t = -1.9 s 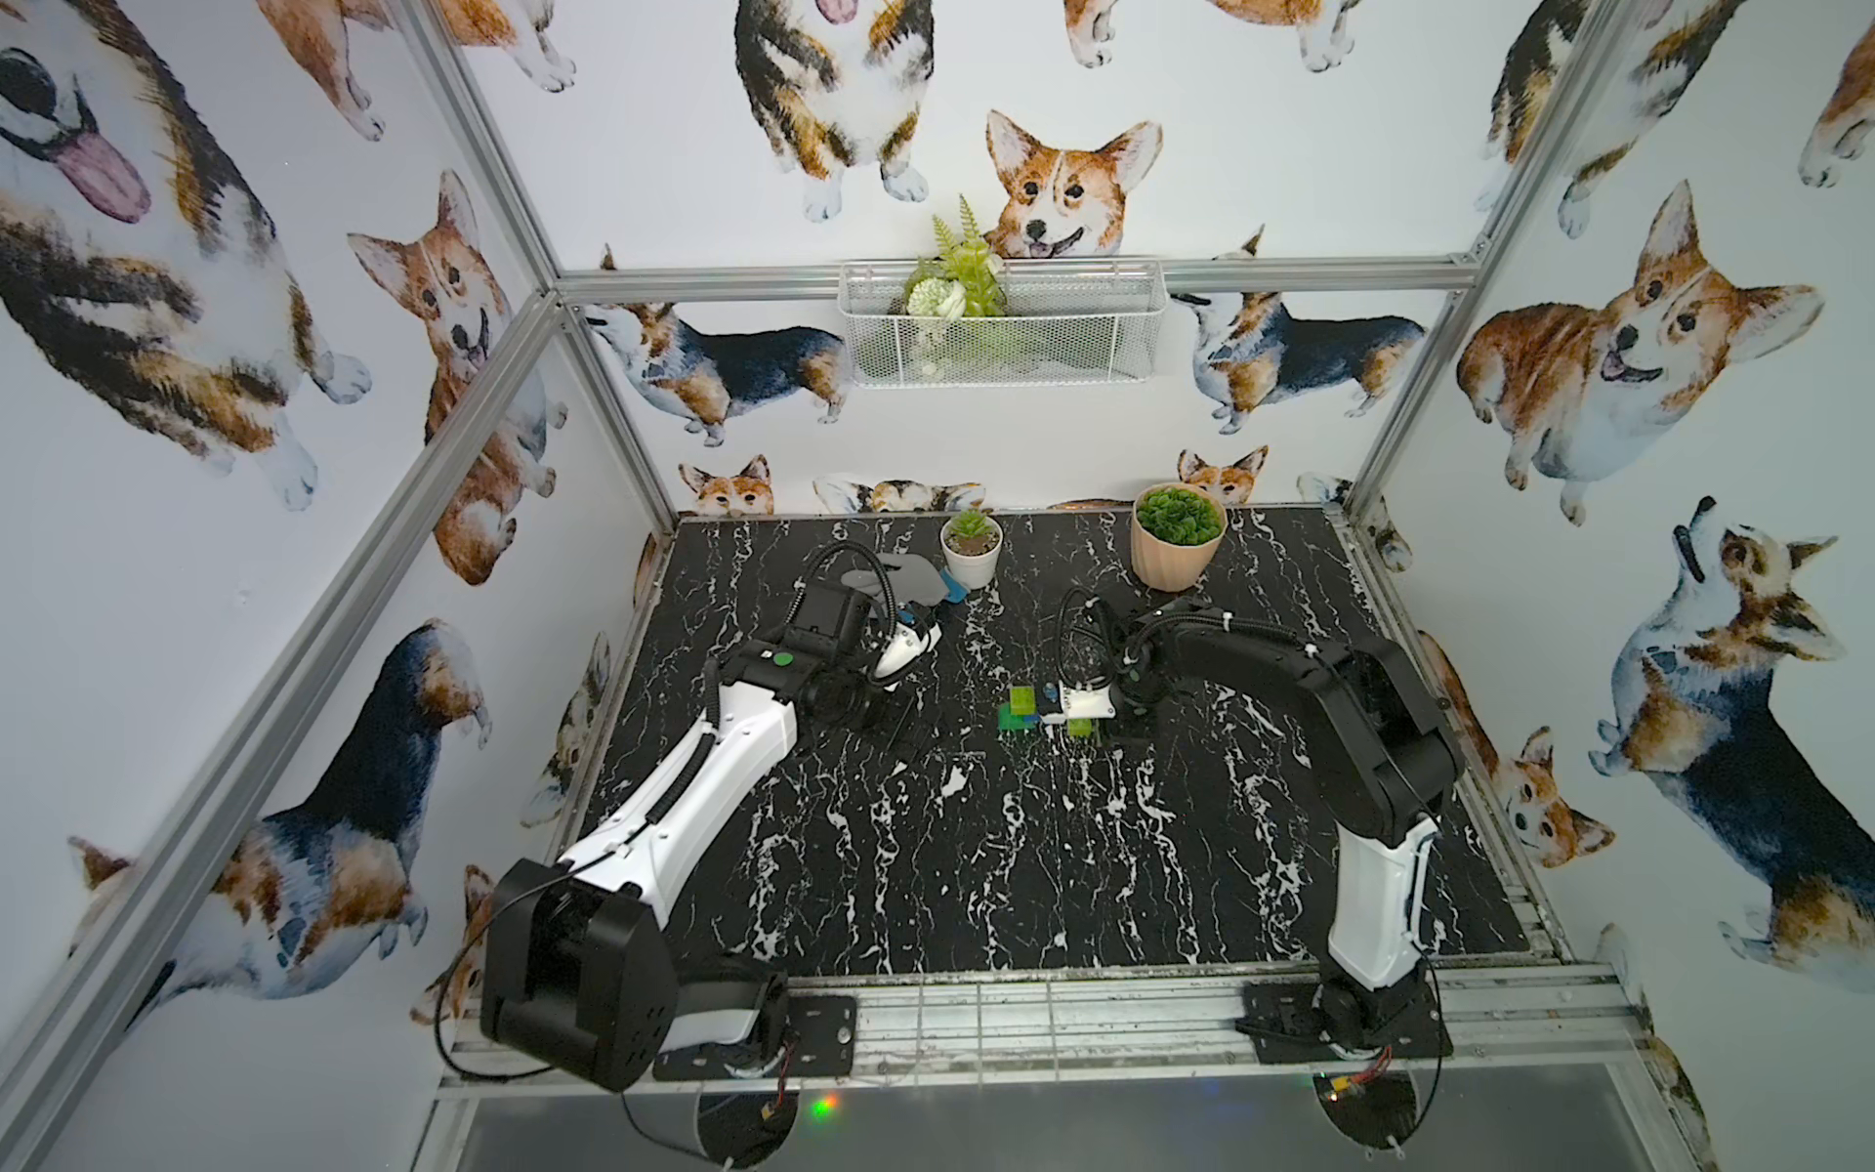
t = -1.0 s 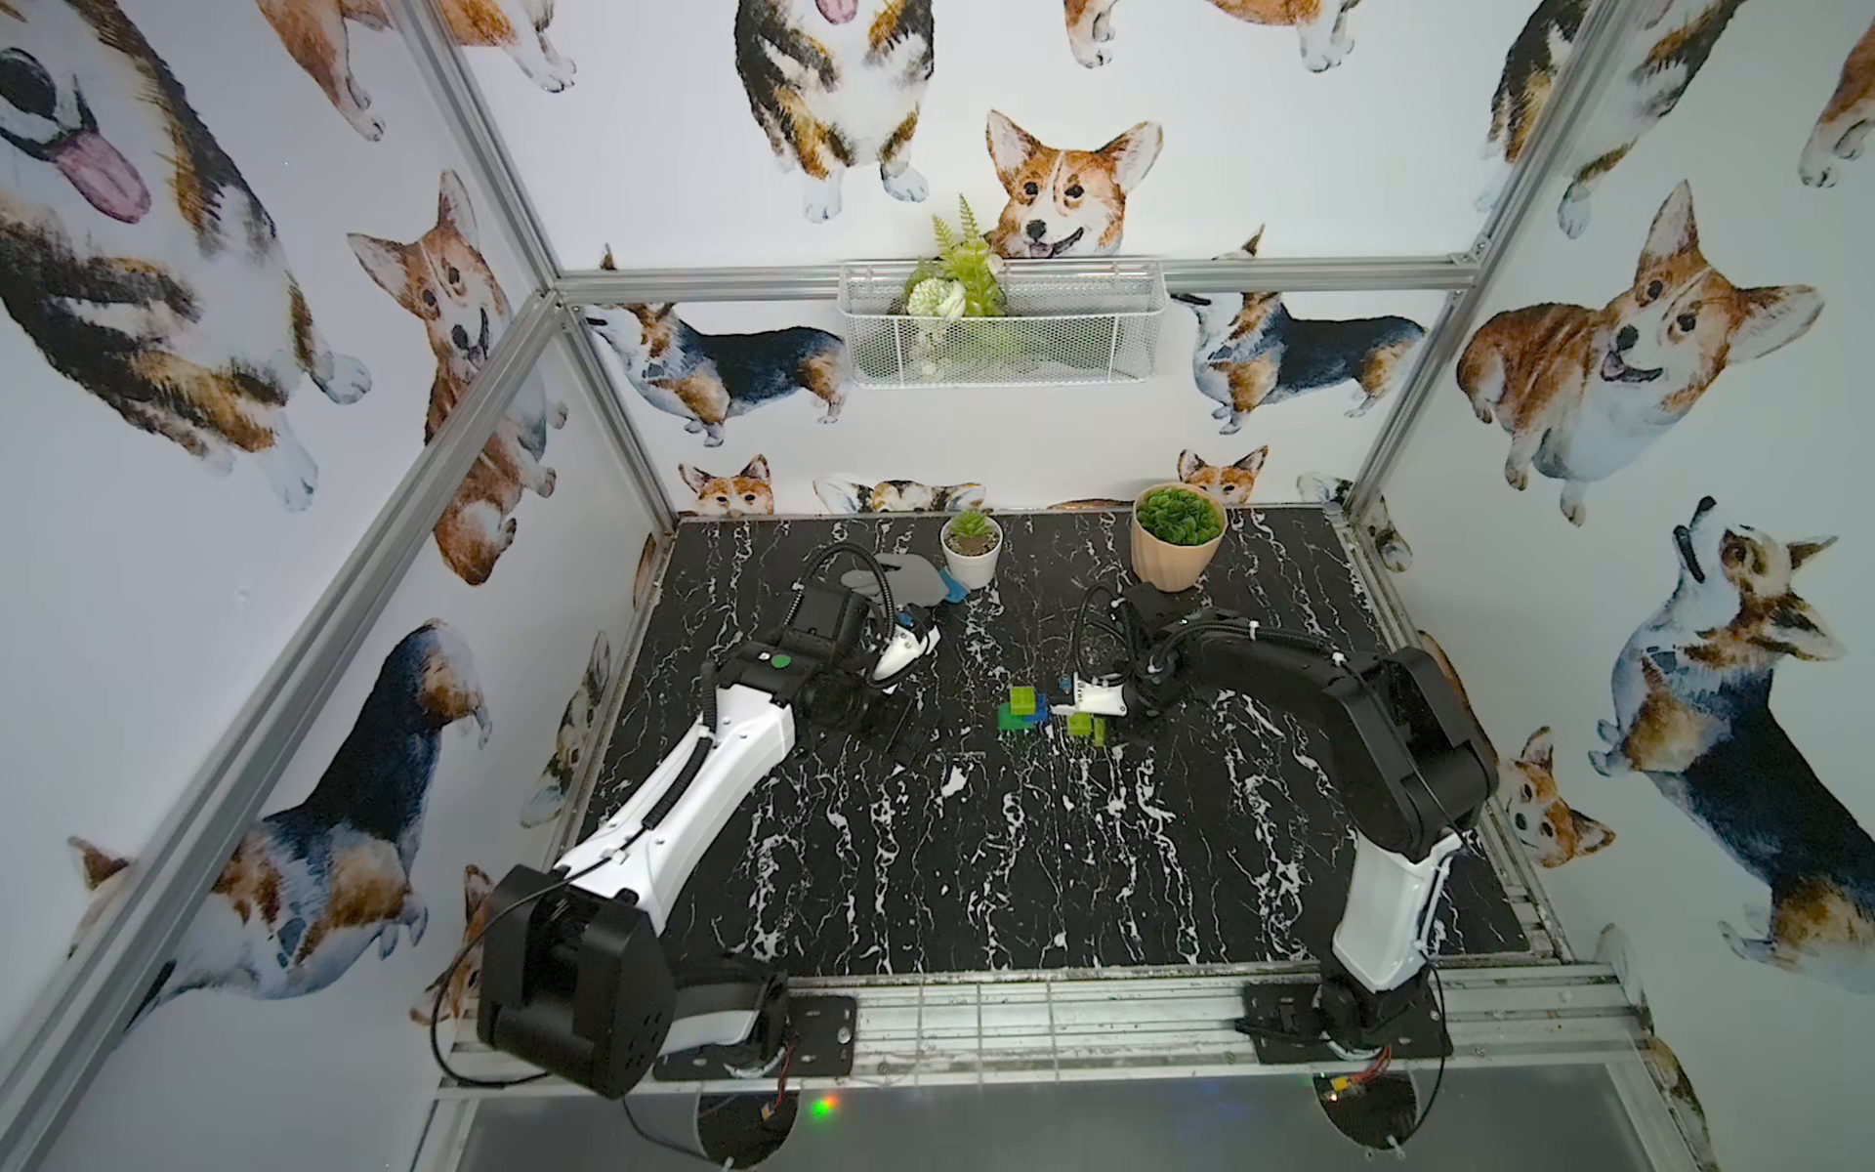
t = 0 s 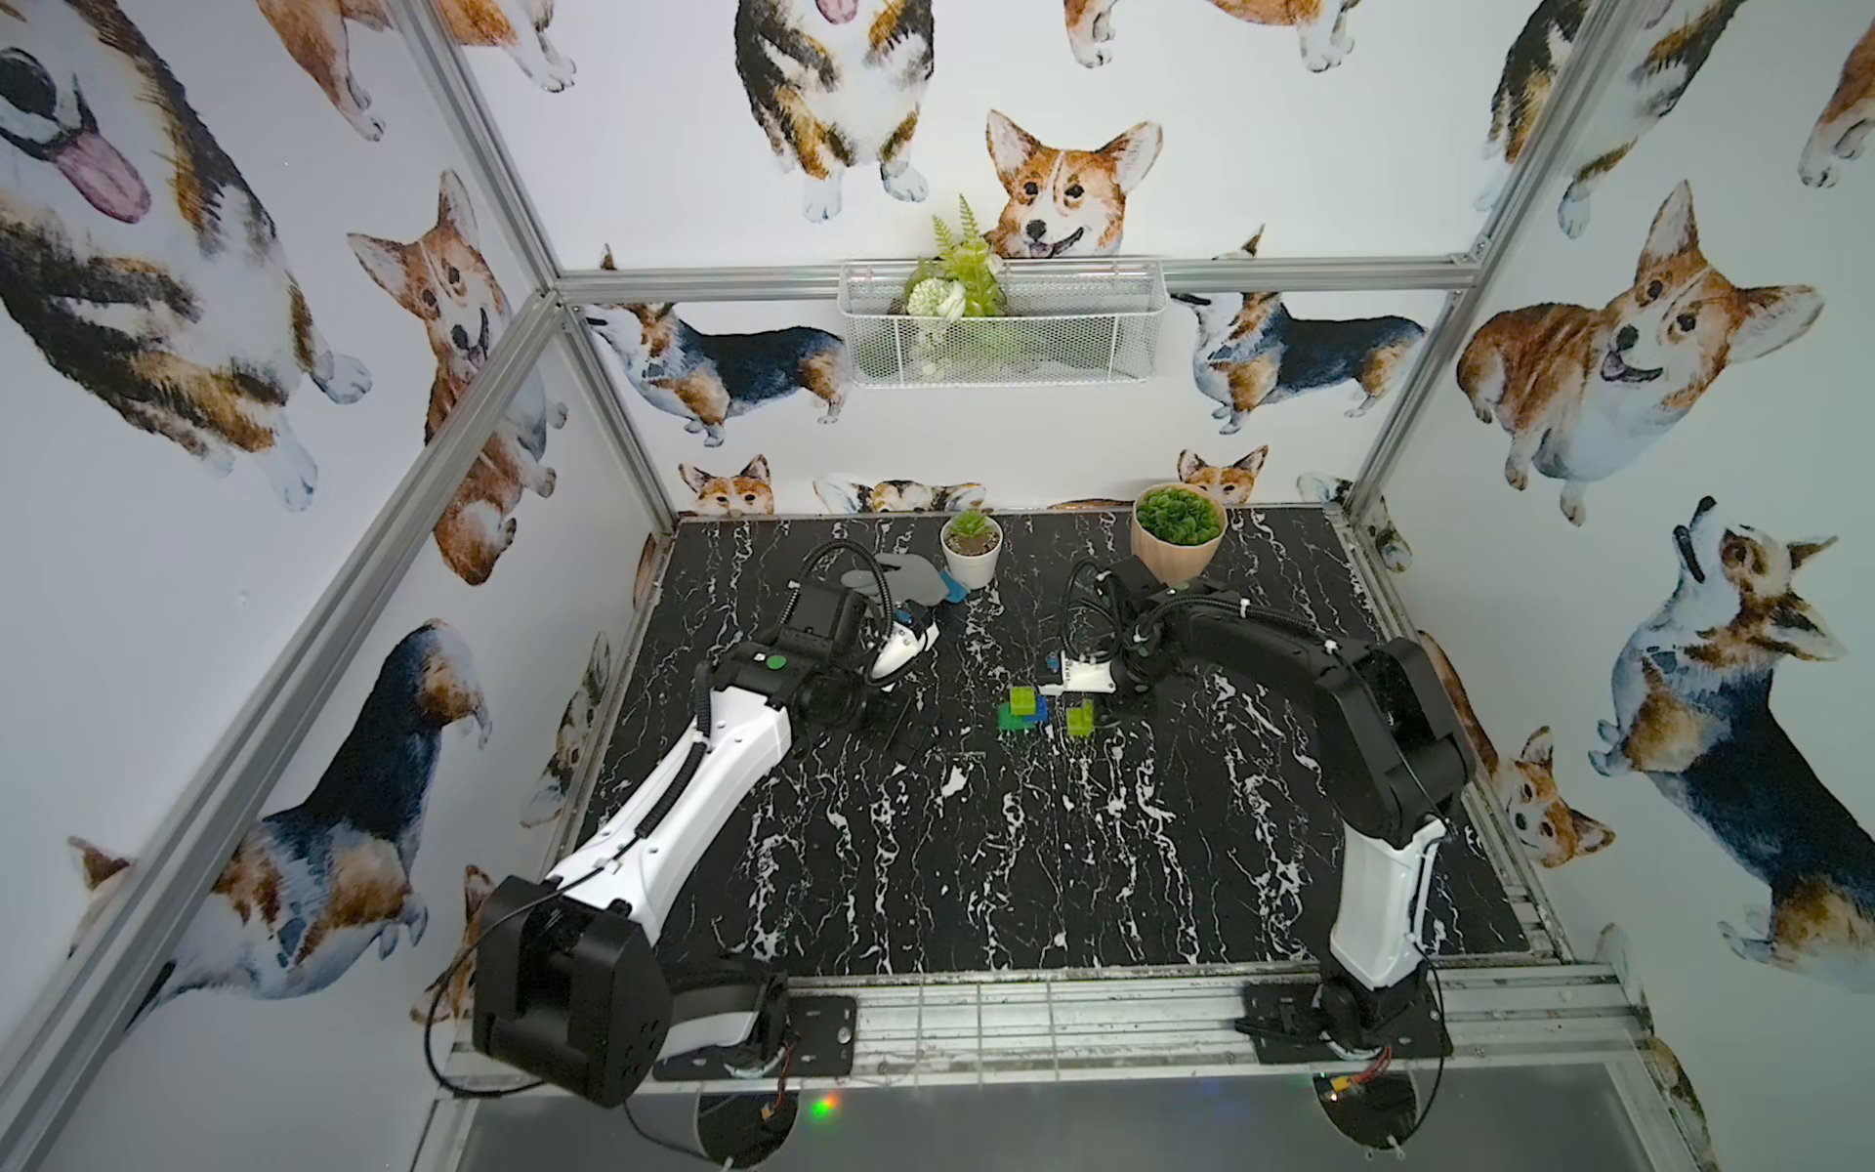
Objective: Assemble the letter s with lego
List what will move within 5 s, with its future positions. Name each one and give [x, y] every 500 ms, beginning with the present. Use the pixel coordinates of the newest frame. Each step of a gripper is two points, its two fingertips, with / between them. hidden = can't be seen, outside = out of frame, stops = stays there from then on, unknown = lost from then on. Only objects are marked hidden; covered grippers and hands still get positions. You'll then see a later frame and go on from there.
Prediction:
lime green stepped lego piece: [1081, 715] [1079, 715] [1077, 715] [1075, 715] [1085, 732] [1082, 740] [1080, 746] [1099, 750] stops
left gripper: [888, 741]/[917, 709] [888, 741]/[917, 709] [888, 741]/[917, 709] [888, 741]/[917, 709] [888, 741]/[917, 709] [888, 741]/[917, 709] [888, 741]/[917, 709] [893, 741]/[922, 709] [955, 739]/[966, 699] [1045, 754]/[1056, 718] [1089, 763]/[1096, 730]
right gripper: [1099, 709]/[1084, 697] [1097, 709]/[1080, 697] [1094, 710]/[1076, 698] [1090, 712]/[1072, 700] [1100, 729]/[1082, 717] [1100, 739]/[1084, 726] [1101, 746]/[1088, 730] [1107, 750]/[1097, 730] [1140, 732]/[1134, 702] [1156, 730]/[1145, 700] [1179, 739]/[1169, 707]

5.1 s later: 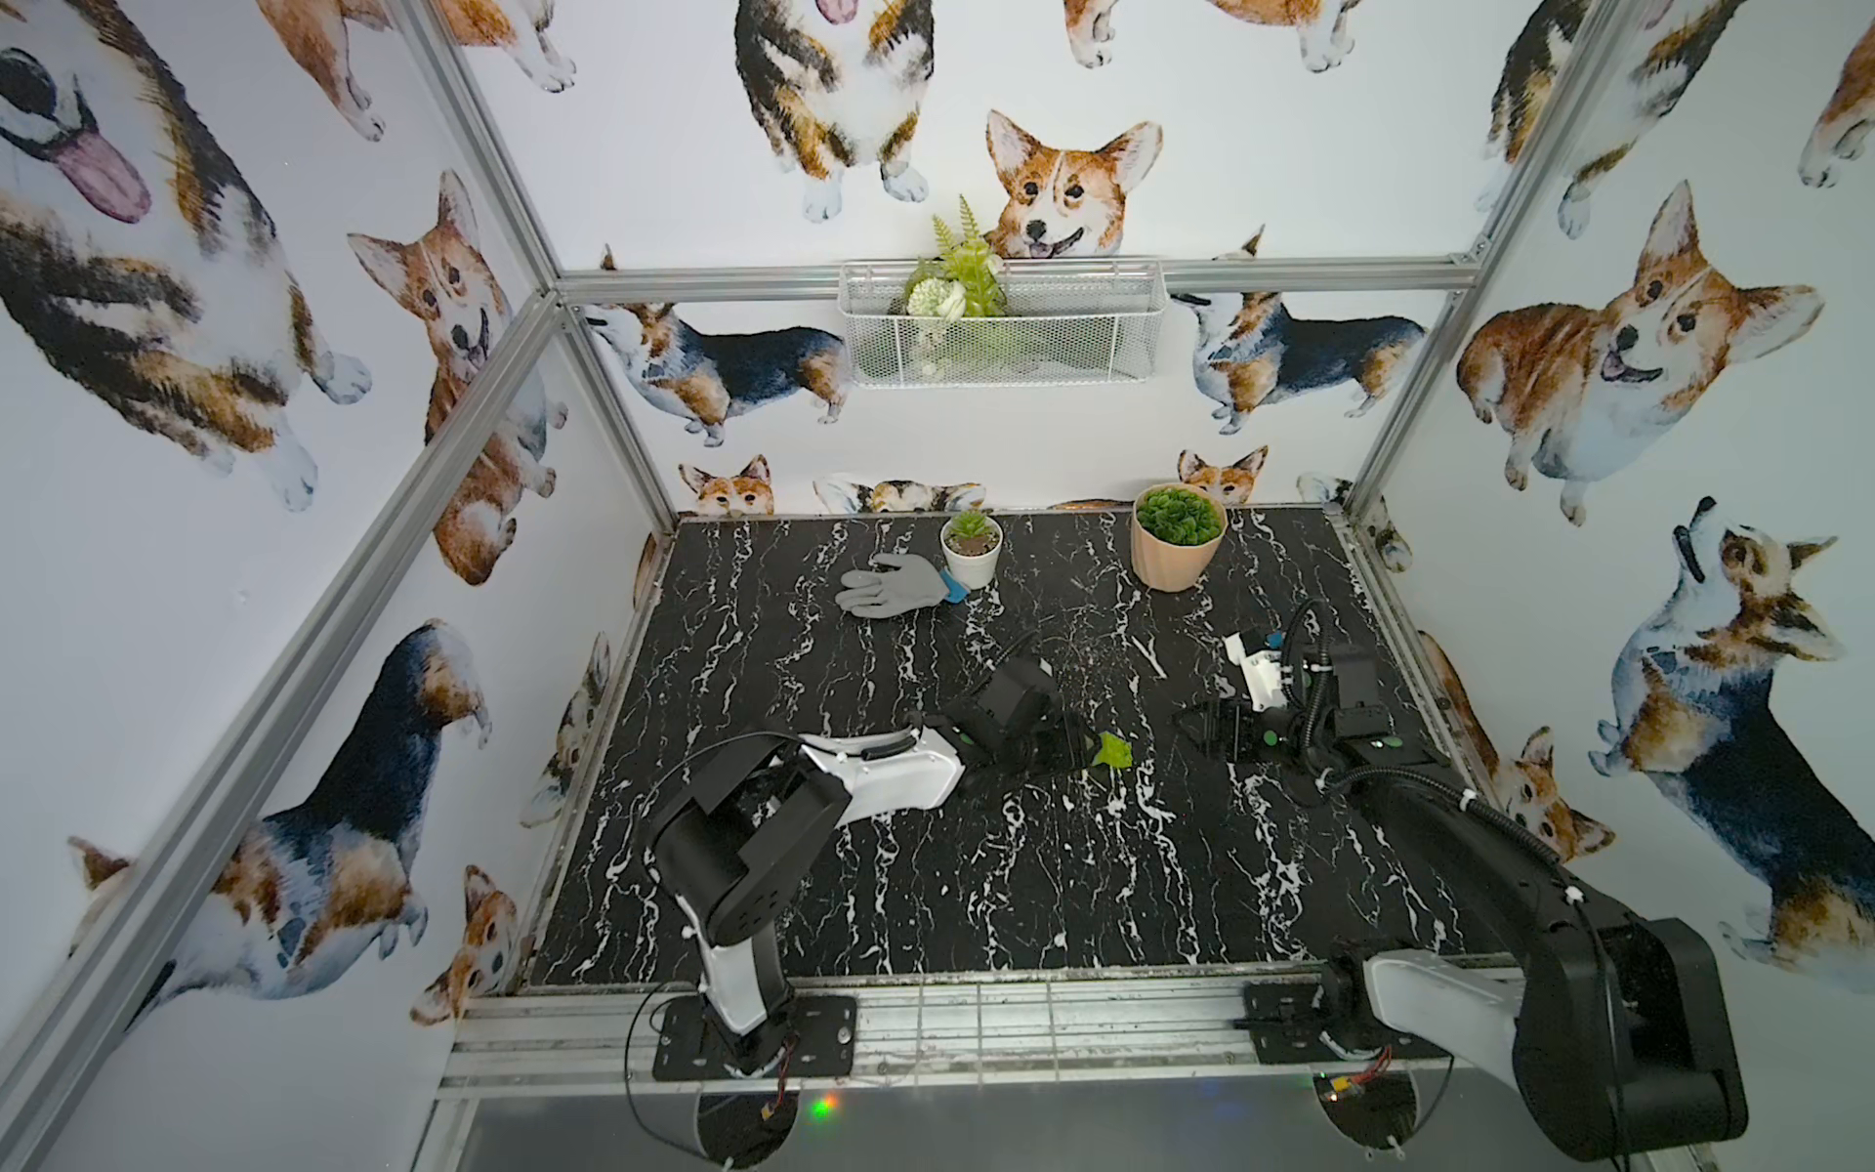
lime green stepped lego piece: [1105, 750] [1105, 750] [1107, 750] [1104, 740] [1058, 683] [1032, 689] stops
left gripper: [1096, 765]/[1102, 732] [1096, 759]/[1099, 741] [1099, 759]/[1102, 741] [1095, 749]/[1098, 732] [1043, 692]/[1046, 677] [1014, 698]/[1017, 684] stops
right gripper: [1183, 741]/[1175, 709] [1183, 741]/[1175, 709] [1181, 741]/[1172, 709] [1176, 737]/[1168, 708] [1153, 721]/[1148, 691] [1096, 716]/[1097, 690] [1070, 709]/[1073, 686] [1052, 707]/[1055, 686] [1044, 706]/[1047, 688] stops

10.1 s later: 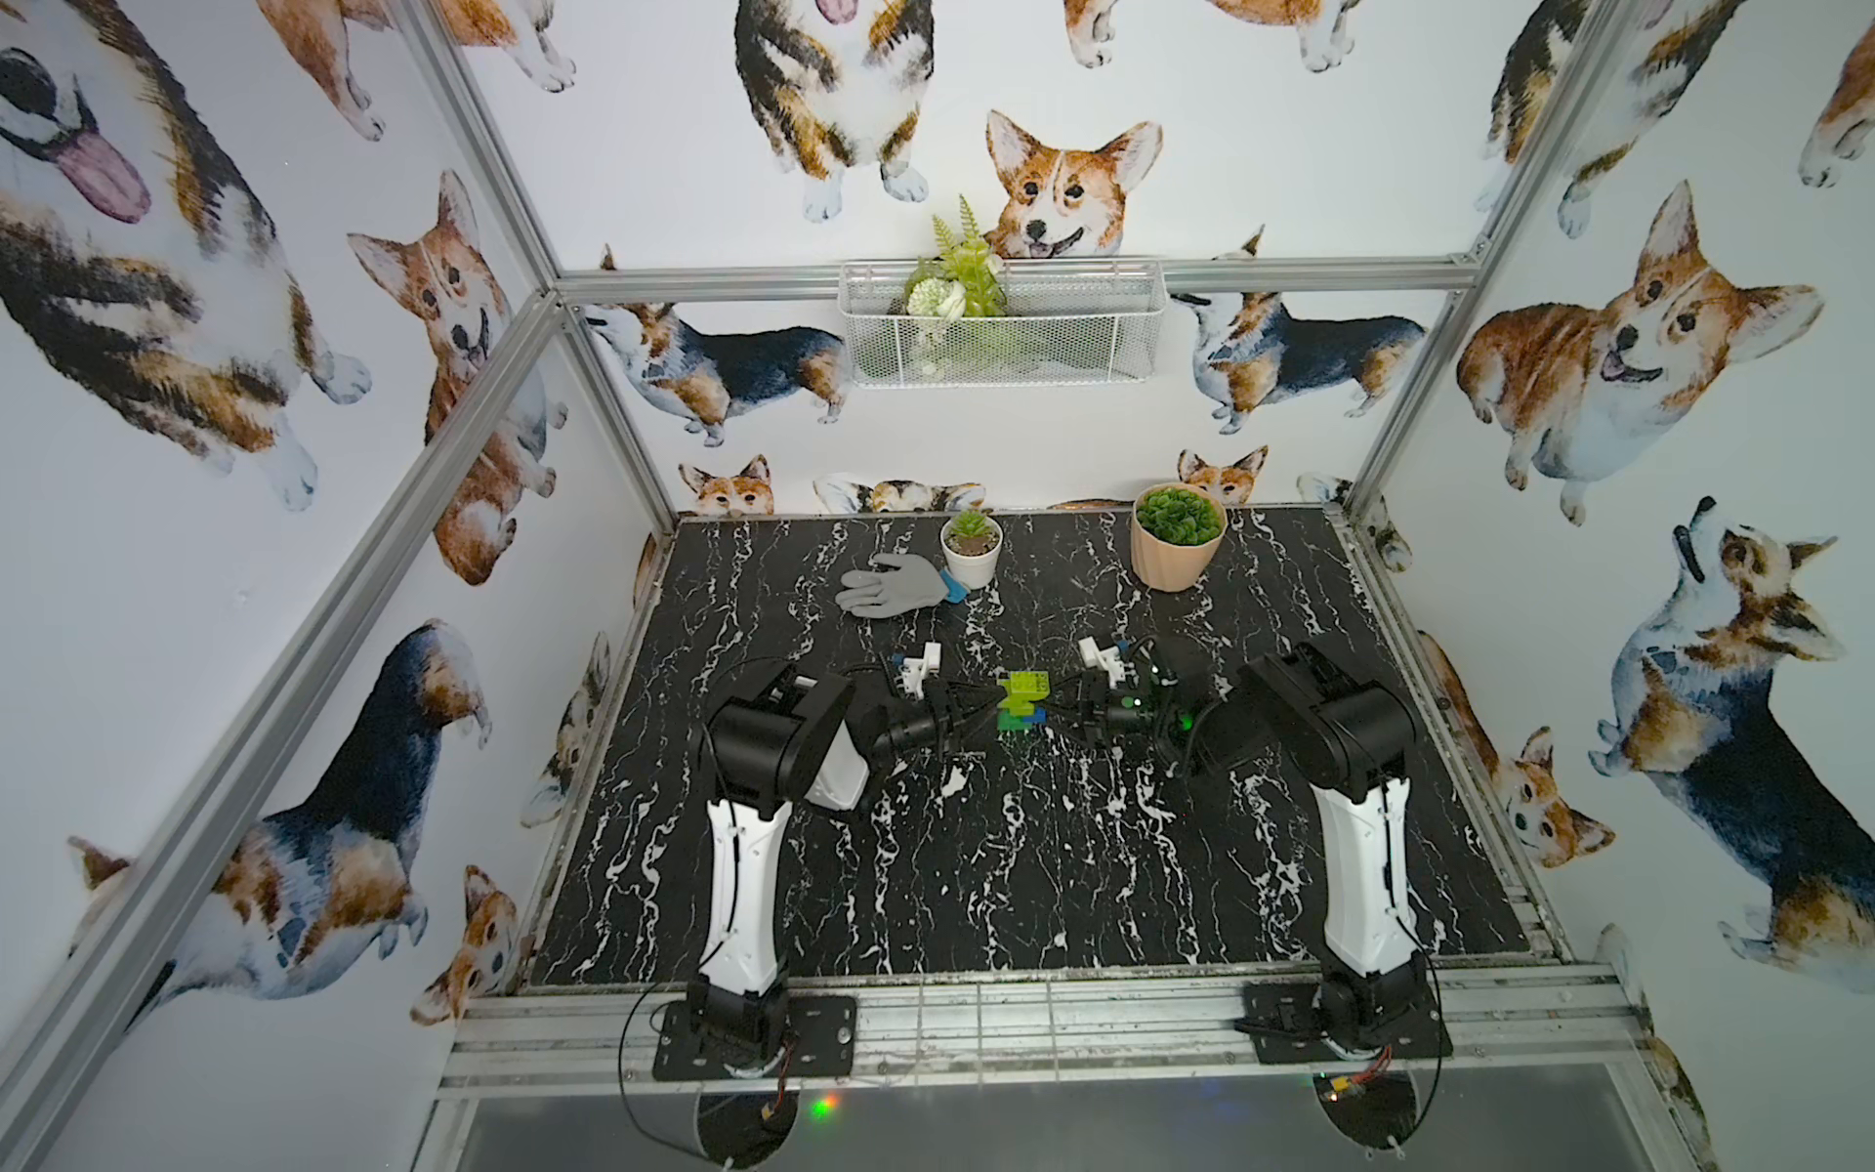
left gripper: [1008, 697]/[1008, 683] [1008, 697]/[1008, 683] [1008, 697]/[1008, 683] [1008, 697]/[1008, 683] [1006, 708]/[1008, 676] [1000, 713]/[1002, 670] [987, 703]/[987, 663] [956, 687]/[956, 651] [914, 677]/[914, 642] stops
right gripper: [1037, 706]/[1037, 691] [1037, 706]/[1037, 691] [1037, 706]/[1037, 691] [1037, 706]/[1037, 691] [1037, 710]/[1039, 694] [1045, 716]/[1048, 687] [1071, 714]/[1073, 680] [1083, 709]/[1084, 676] [1046, 750]/[1055, 715] [1034, 741]/[1043, 706] [1025, 732]/[1034, 703]

